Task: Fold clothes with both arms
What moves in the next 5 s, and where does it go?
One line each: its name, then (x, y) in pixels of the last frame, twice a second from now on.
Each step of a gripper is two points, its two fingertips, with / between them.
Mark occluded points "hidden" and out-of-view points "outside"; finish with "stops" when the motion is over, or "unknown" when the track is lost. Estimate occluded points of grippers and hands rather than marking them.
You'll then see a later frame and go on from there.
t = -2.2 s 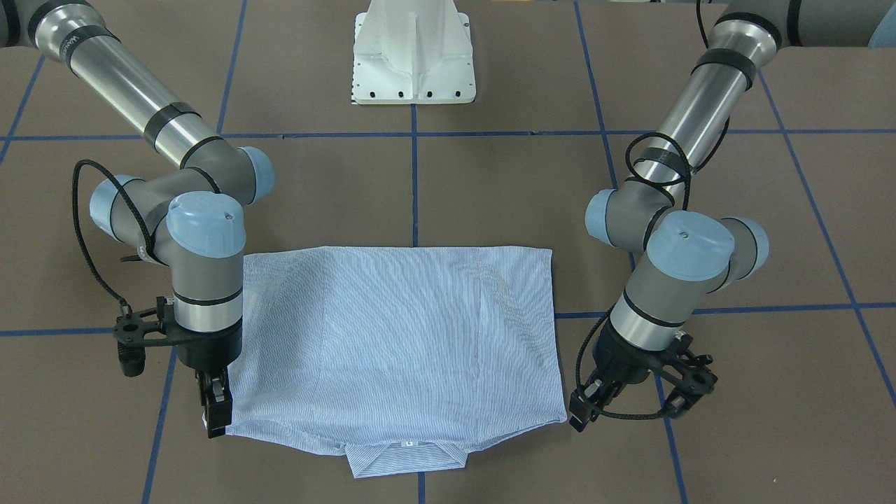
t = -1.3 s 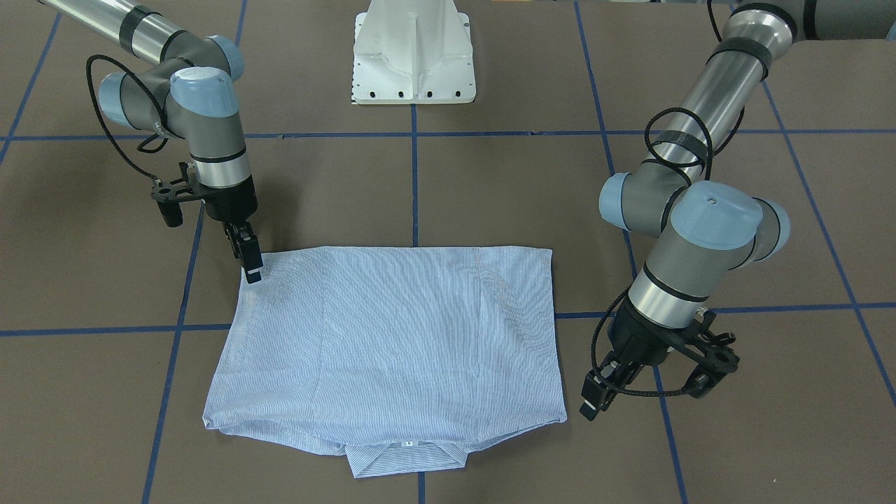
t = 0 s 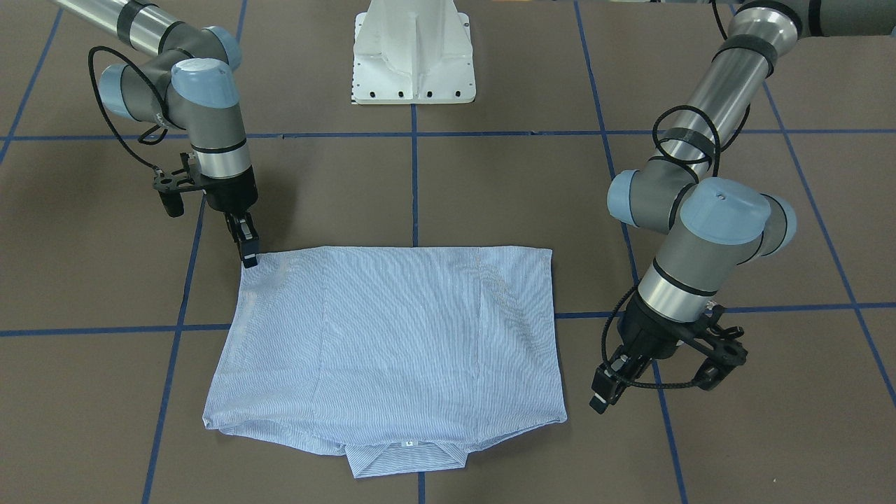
light blue striped shirt: (392, 350) (392, 350) (376, 307) (360, 259) (357, 245) (355, 231) (353, 220) (353, 220) (357, 223) (366, 232) (375, 240)
robot's left gripper: (608, 401)/(596, 409) (611, 398)/(600, 405) (606, 391)/(597, 397) (582, 347)/(569, 352) (564, 277)/(537, 278) (558, 231)/(529, 230) (527, 218)/(499, 219) (520, 218)/(496, 220) (518, 227)/(497, 229) (510, 237)/(508, 237) (525, 288)/(525, 288)
robot's right gripper: (251, 267)/(248, 260) (251, 262)/(251, 262) (259, 214)/(259, 213) (295, 109)/(295, 108) (307, 54)/(301, 48) (312, 108)/(288, 82) (275, 205)/(245, 176) (253, 249)/(223, 220) (250, 252)/(220, 222) (246, 253)/(216, 223) (241, 254)/(211, 223)

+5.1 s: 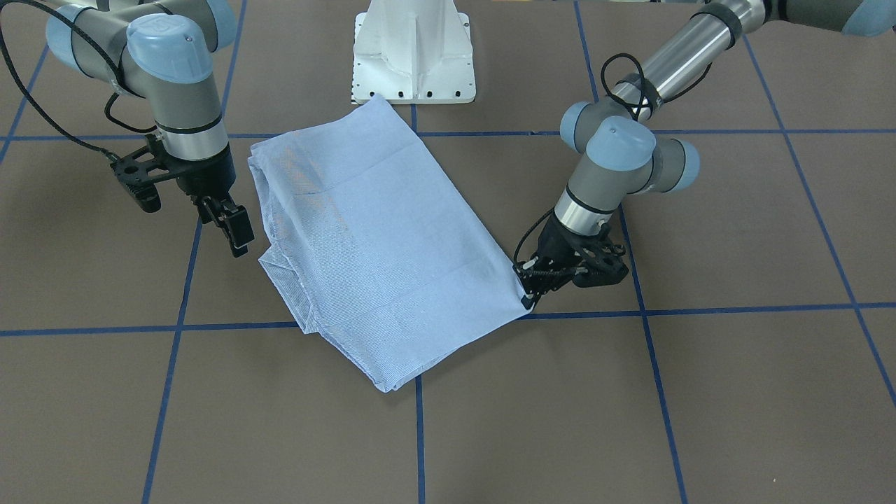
light blue striped shirt: (377, 241) (391, 262) (406, 283) (419, 302) (419, 302) (419, 302) (419, 302) (419, 302) (419, 302) (417, 298) (411, 284)
robot's left gripper: (527, 304)/(527, 304) (533, 407)/(532, 407) (546, 450)/(529, 454) (580, 432)/(531, 440) (592, 390)/(545, 395) (597, 387)/(551, 394) (597, 385)/(551, 392) (600, 384)/(554, 391) (602, 381)/(557, 388) (602, 370)/(558, 375) (555, 258)/(519, 256)
robot's right gripper: (240, 254)/(211, 223) (240, 254)/(210, 223) (256, 248)/(226, 219) (304, 224)/(271, 199) (350, 185)/(320, 164) (359, 168)/(330, 148) (358, 169)/(333, 150) (359, 178)/(339, 162) (356, 176)/(346, 169) (350, 170)/(350, 169) (349, 142)/(349, 141)

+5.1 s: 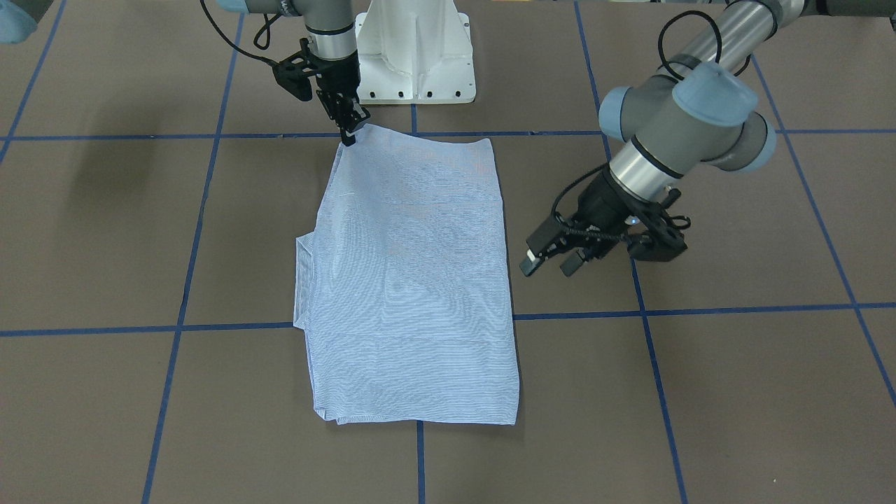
light blue striped shirt: (410, 281) (406, 273) (403, 266) (403, 266) (403, 266) (403, 265) (403, 254) (402, 242) (403, 254) (405, 274) (407, 294)
robot's left gripper: (547, 237)/(511, 235) (512, 163)/(482, 163) (484, 130)/(456, 136) (478, 124)/(453, 131) (476, 126)/(455, 132) (470, 130)/(459, 133) (463, 125)/(462, 125) (458, 83)/(457, 83) (477, 121)/(477, 121) (496, 194)/(496, 194) (500, 267)/(499, 267)
robot's right gripper: (349, 139)/(349, 138) (345, 134)/(344, 134) (334, 134)/(333, 133) (335, 131)/(334, 131) (335, 131)/(334, 130) (334, 131)/(334, 130) (331, 125)/(330, 125) (328, 114)/(327, 114) (316, 142)/(316, 141) (321, 196)/(320, 195) (329, 268)/(328, 267)

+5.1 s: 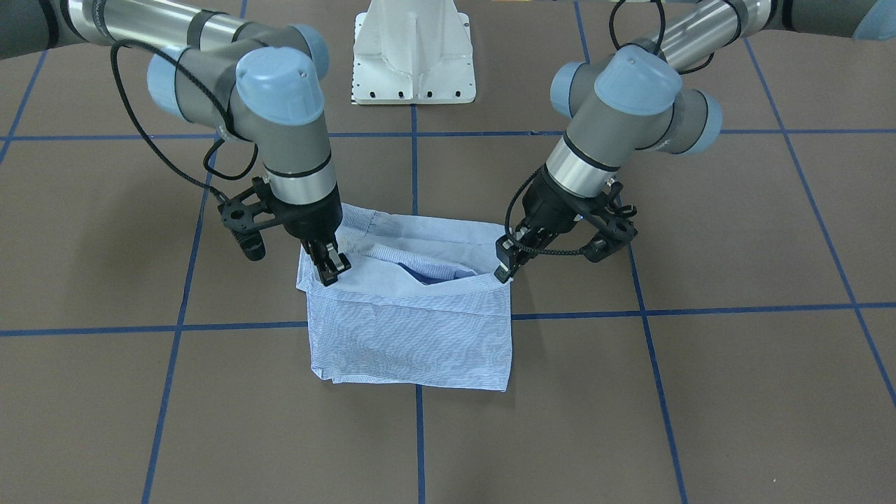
light blue striped shirt: (407, 297) (410, 303) (412, 309) (413, 313) stops
robot's left gripper: (501, 278)/(501, 278) (509, 333)/(509, 333) (508, 360)/(508, 360) (527, 375)/(511, 382) (552, 356)/(511, 367) (612, 306)/(567, 298) (741, 294)/(686, 274) (893, 264)/(829, 241) outside/(854, 206) outside/(868, 194) outside/(890, 158)
robot's right gripper: (330, 281)/(329, 280) (334, 338)/(333, 337) (333, 361)/(332, 360) (325, 390)/(305, 373) (276, 423)/(230, 388) (117, 426)/(65, 399) outside outside outside outside outside

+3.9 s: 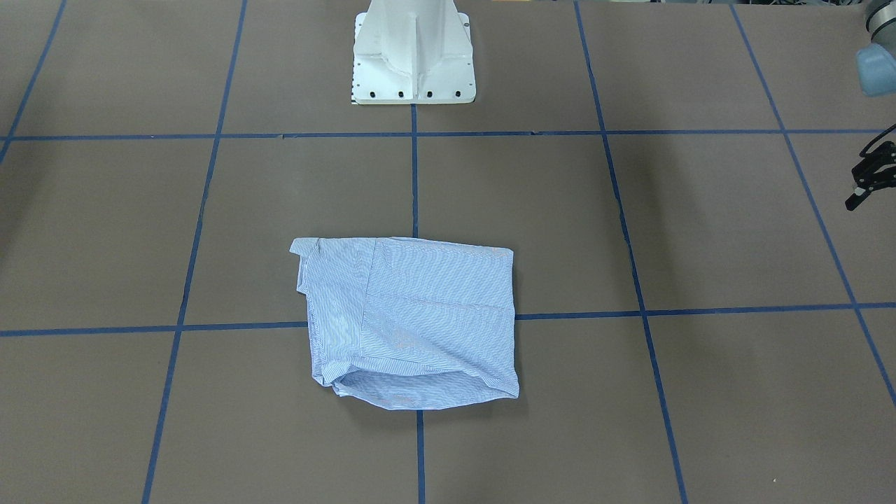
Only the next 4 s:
robot's left gripper: outside/(851, 209) outside/(867, 197) outside/(885, 167) outside outside stops

